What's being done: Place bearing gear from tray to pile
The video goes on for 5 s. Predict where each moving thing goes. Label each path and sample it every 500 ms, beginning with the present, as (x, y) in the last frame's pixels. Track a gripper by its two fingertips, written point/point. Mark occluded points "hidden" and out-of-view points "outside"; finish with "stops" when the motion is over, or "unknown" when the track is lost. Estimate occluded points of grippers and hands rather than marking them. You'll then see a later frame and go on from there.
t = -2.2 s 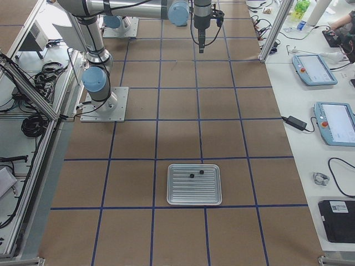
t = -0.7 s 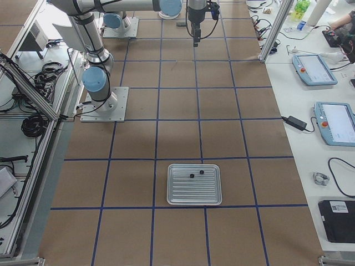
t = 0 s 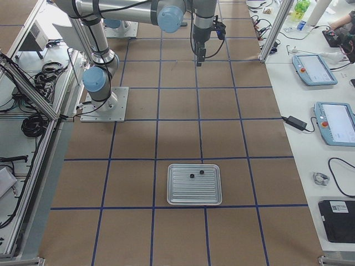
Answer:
small black bearing gear: (192, 176) (192, 176) (192, 176) (192, 176) (192, 176) hidden hidden hidden hidden hidden (203, 88)
robot's right gripper: (196, 55)/(199, 67) (194, 91)/(197, 106) (192, 131)/(195, 147) (191, 162)/(194, 179) (190, 167)/(194, 184) (190, 170)/(193, 183) (191, 172)/(193, 181) (192, 174)/(193, 179) (194, 165)/(195, 169) (202, 127)/(203, 131) (203, 87)/(203, 90)

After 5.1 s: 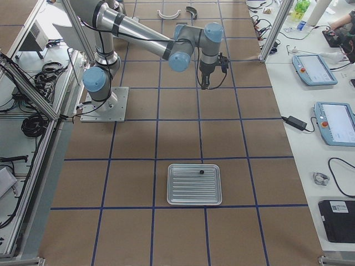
small black bearing gear: (203, 88) (194, 62) (190, 58) (186, 57) (186, 59) hidden hidden hidden (186, 59) stops
robot's left gripper: outside outside outside outside outside (192, 7)/(193, 14) (193, 29)/(193, 35) (190, 44)/(190, 51) (189, 52)/(188, 60) (187, 55)/(186, 63) (187, 58)/(187, 61)
robot's right gripper: (203, 83)/(203, 86) (194, 59)/(194, 61) (189, 53)/(189, 56) (186, 55)/(186, 57) (187, 54)/(186, 59) (196, 57)/(198, 66) (202, 83)/(206, 94) (199, 114)/(202, 129) (195, 139)/(199, 154) (196, 155)/(201, 171) (196, 167)/(201, 183)

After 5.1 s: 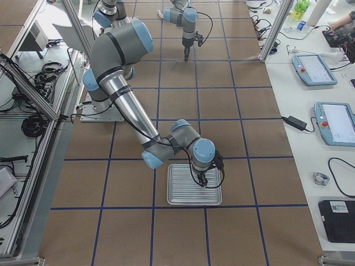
small black bearing gear: (186, 59) (189, 46) (192, 34) (189, 20) (187, 20) (185, 20) (184, 21) hidden hidden hidden hidden
small black bearing gear: hidden hidden hidden hidden hidden hidden hidden hidden (201, 62) (195, 59) (188, 55)
robot's left gripper: (187, 58)/(187, 61) (191, 51)/(191, 53) (193, 33)/(193, 35) (189, 19)/(188, 21) (185, 17)/(184, 18) (185, 17)/(184, 20) (188, 13)/(186, 20) (193, 16)/(192, 23) (197, 15)/(197, 22) (194, 2)/(193, 8) outside
robot's right gripper: (196, 167)/(201, 183) (200, 163)/(205, 178) (202, 167)/(207, 178) (201, 168)/(205, 179) (201, 172)/(203, 177) (204, 165)/(206, 169) (215, 135)/(216, 139) (215, 98)/(216, 101) (205, 68)/(204, 71) (191, 49)/(190, 51) (185, 50)/(185, 52)

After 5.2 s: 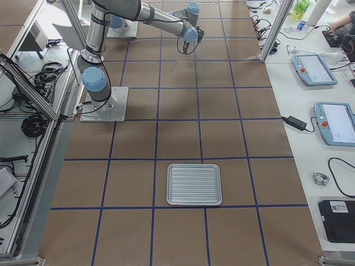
robot's left gripper: outside outside outside/(182, 1) (185, 13)/(184, 21) (189, 33)/(189, 41) (187, 47)/(187, 55) (186, 50)/(186, 58) (186, 54)/(186, 56) (191, 45)/(191, 47) (194, 27)/(194, 29) (190, 19)/(190, 21)
robot's right gripper: (186, 51)/(185, 54) (197, 52)/(196, 61) (200, 49)/(199, 60) (183, 28)/(182, 38) (186, 29)/(186, 39) (194, 33)/(195, 43) (195, 37)/(196, 47) stops

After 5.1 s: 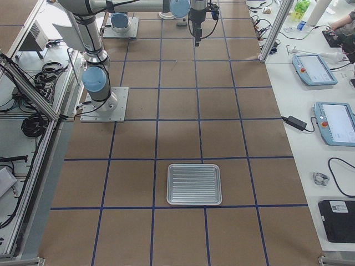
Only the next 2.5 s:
robot's left gripper: (189, 19)/(189, 20) (181, 19)/(180, 20) (179, 19)/(179, 20) (181, 17)/(180, 21) (187, 3)/(186, 9) outside

